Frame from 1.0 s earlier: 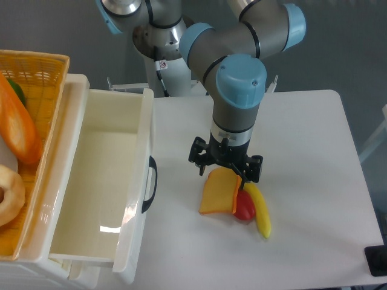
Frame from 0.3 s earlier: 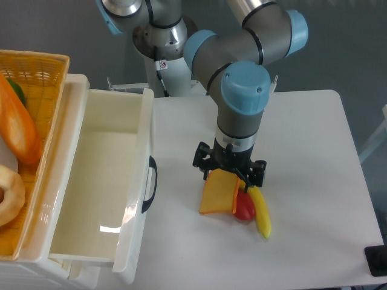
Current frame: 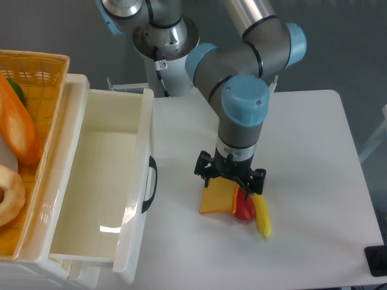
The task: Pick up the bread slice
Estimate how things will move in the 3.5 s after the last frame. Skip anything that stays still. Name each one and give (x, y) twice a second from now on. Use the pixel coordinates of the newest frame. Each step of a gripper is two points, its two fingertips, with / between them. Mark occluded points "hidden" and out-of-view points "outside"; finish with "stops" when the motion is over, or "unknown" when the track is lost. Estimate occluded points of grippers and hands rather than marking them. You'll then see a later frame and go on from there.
bread slice: (220, 192) (220, 192) (220, 192) (220, 192) (220, 192) (217, 190) (218, 189) (220, 179)
gripper: (245, 196)/(209, 185) (240, 206)/(206, 194) (241, 211)/(209, 199) (246, 214)/(214, 202) (245, 213)/(214, 201) (227, 207)/(226, 207) (227, 205)/(227, 205) (224, 190)/(224, 190)

